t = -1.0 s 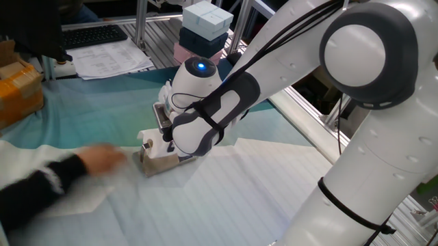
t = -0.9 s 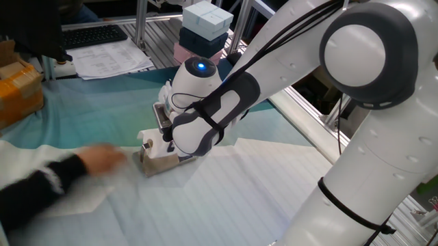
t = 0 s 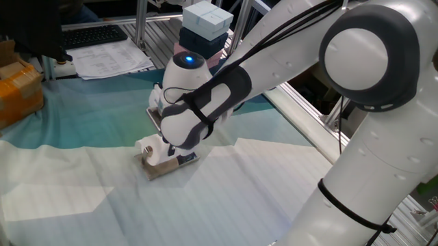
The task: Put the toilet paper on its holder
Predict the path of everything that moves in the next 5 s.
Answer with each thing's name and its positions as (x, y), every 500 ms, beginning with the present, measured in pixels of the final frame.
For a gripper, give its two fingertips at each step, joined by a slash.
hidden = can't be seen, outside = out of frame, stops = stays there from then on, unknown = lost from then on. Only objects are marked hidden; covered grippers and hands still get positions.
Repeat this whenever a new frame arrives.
gripper: (170, 152)/(160, 137) (170, 152)/(161, 138) (170, 152)/(161, 138) (172, 155)/(159, 135) (172, 153)/(159, 134) (174, 147)/(159, 128) (177, 145)/(160, 127) (182, 142)/(160, 127) stops

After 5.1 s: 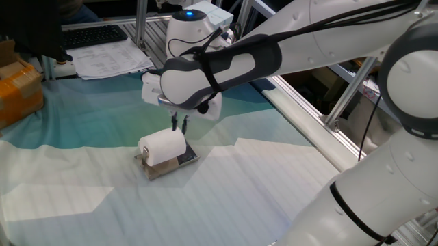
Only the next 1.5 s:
gripper: (184, 141)/(161, 127) (184, 141)/(161, 127) (188, 125)/(188, 125) (201, 119)/(201, 119)

